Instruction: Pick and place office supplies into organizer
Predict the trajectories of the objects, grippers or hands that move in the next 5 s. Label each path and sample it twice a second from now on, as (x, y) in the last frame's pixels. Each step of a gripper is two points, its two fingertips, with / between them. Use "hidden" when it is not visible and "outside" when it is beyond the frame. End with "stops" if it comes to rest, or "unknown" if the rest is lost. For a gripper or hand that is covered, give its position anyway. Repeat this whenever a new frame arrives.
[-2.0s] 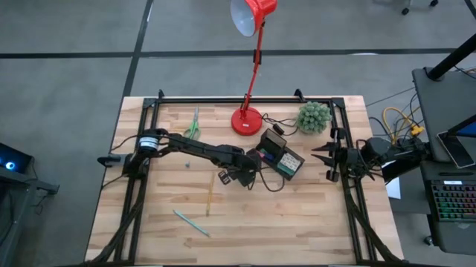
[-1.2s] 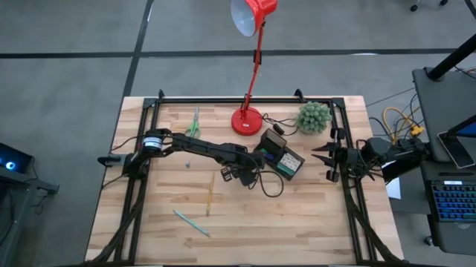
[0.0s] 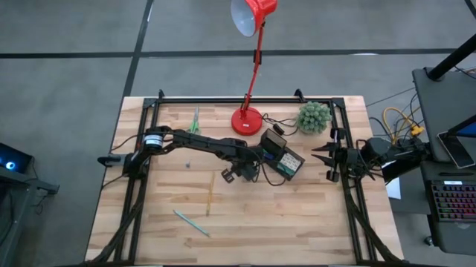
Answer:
robot's left gripper: (248, 175)/(246, 176) (248, 176)/(247, 177) (252, 175)/(251, 176) (253, 173)/(252, 174) (257, 164)/(257, 165) (264, 150)/(263, 151) (265, 149)/(264, 150) (266, 149)/(264, 154) (267, 146)/(263, 153) (251, 154)/(251, 163) (218, 166)/(220, 174)

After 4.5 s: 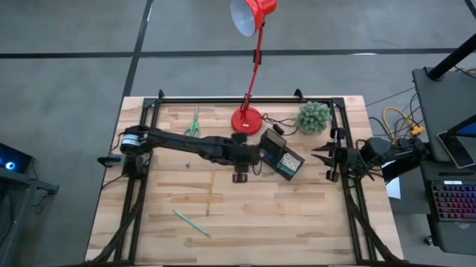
robot's left gripper: (251, 154)/(251, 163) (218, 166)/(220, 174) (195, 157)/(201, 163) (188, 165)/(194, 169) (184, 164)/(191, 167) (186, 163)/(193, 166) (188, 164)/(195, 167) (188, 166)/(194, 169) stops

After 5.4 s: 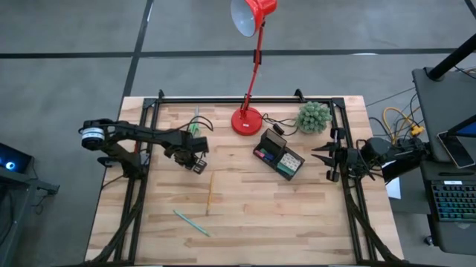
small blue clip: hidden hidden (231, 155) (241, 154) (251, 153) (261, 151) stops
robot's left gripper: (192, 166)/(193, 167) (201, 163)/(203, 164) (231, 156)/(232, 157) (245, 151)/(246, 152) (262, 152)/(262, 153) (261, 148)/(262, 149) (261, 149)/(262, 151) (261, 149)/(262, 151) (262, 149)/(263, 151) (262, 149)/(263, 152) (261, 147)/(265, 156)

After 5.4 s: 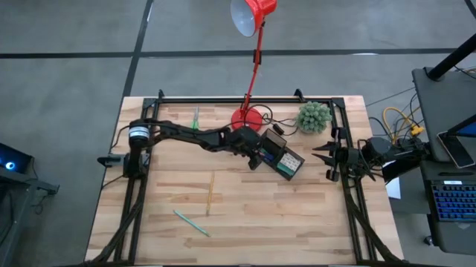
robot's left gripper: (262, 148)/(266, 156) (261, 151)/(265, 160) (249, 174)/(253, 183) (227, 195)/(232, 205) (211, 218)/(211, 231) (204, 224)/(200, 238) (198, 221)/(194, 233) (199, 222)/(194, 234) (200, 223)/(194, 235) (200, 225)/(195, 235) (200, 229)/(198, 233)

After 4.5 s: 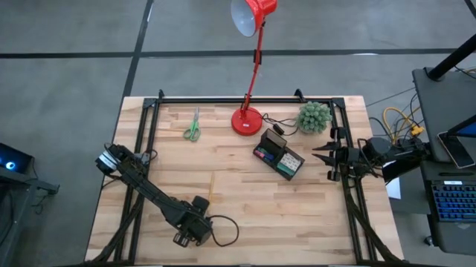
teal pen: hidden hidden hidden hidden hidden hidden hidden hidden (251, 211) (259, 203) (270, 181)
robot's left gripper: (200, 225)/(195, 235) (200, 229)/(198, 233) (199, 231)/(199, 231) (200, 233)/(200, 233) (201, 233)/(201, 234) (210, 237)/(210, 237) (224, 233)/(224, 233) (245, 225)/(245, 226) (256, 213)/(256, 213) (264, 205)/(264, 205) (273, 186)/(273, 186)

